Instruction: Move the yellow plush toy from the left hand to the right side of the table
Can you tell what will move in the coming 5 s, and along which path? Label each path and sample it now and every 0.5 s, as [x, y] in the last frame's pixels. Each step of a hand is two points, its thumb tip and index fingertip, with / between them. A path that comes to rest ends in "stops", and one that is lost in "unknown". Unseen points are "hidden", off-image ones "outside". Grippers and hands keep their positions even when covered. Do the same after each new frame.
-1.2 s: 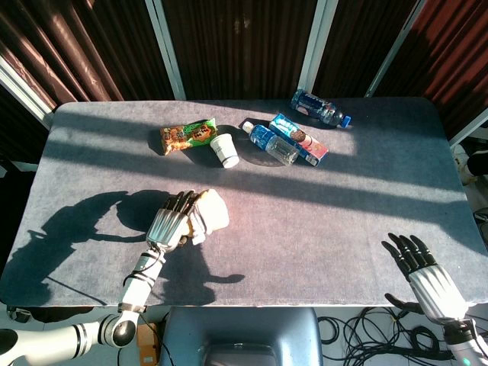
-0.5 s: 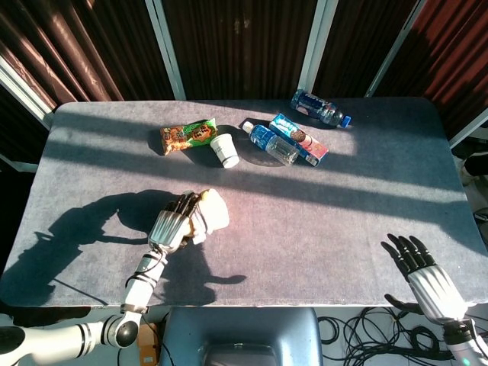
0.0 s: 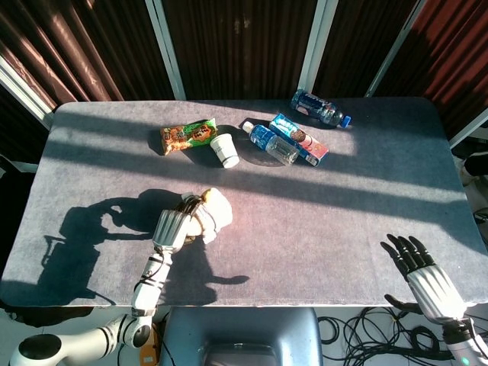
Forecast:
yellow plush toy with striped scarf: [204, 217] [232, 225] [265, 242] [276, 250] [274, 246] [274, 249] [274, 249] [273, 250] [274, 249] [307, 235] [341, 225]
left robot hand: [191, 239]/[205, 200] [216, 248]/[228, 210] [248, 264]/[263, 229] [255, 271]/[274, 237] [244, 265]/[266, 226] [178, 271]/[193, 231] [113, 284]/[121, 242] [103, 282]/[105, 238] [99, 281]/[98, 236] [98, 282]/[99, 237] [99, 283]/[102, 239]
right robot hand: [384, 296]/[380, 242] [386, 294]/[383, 240] [388, 292]/[387, 239] [388, 293]/[386, 240] [386, 295]/[383, 242] [366, 293]/[357, 241] [329, 286]/[313, 237] [293, 273]/[277, 224] [285, 264]/[272, 224] [317, 251]/[310, 215] [346, 248]/[344, 206]

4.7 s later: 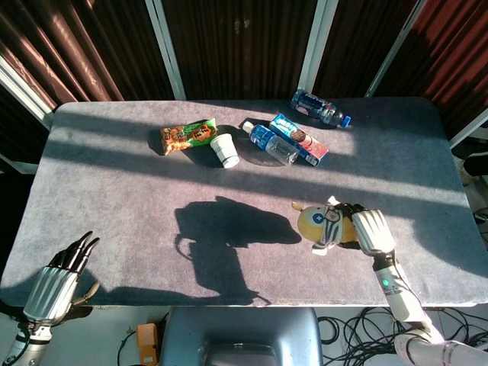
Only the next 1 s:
yellow plush toy with striped scarf: [329, 226] [348, 225] [354, 225]
right robot hand: [339, 244]/[335, 207] [352, 250]/[351, 206] [357, 257]/[360, 210]

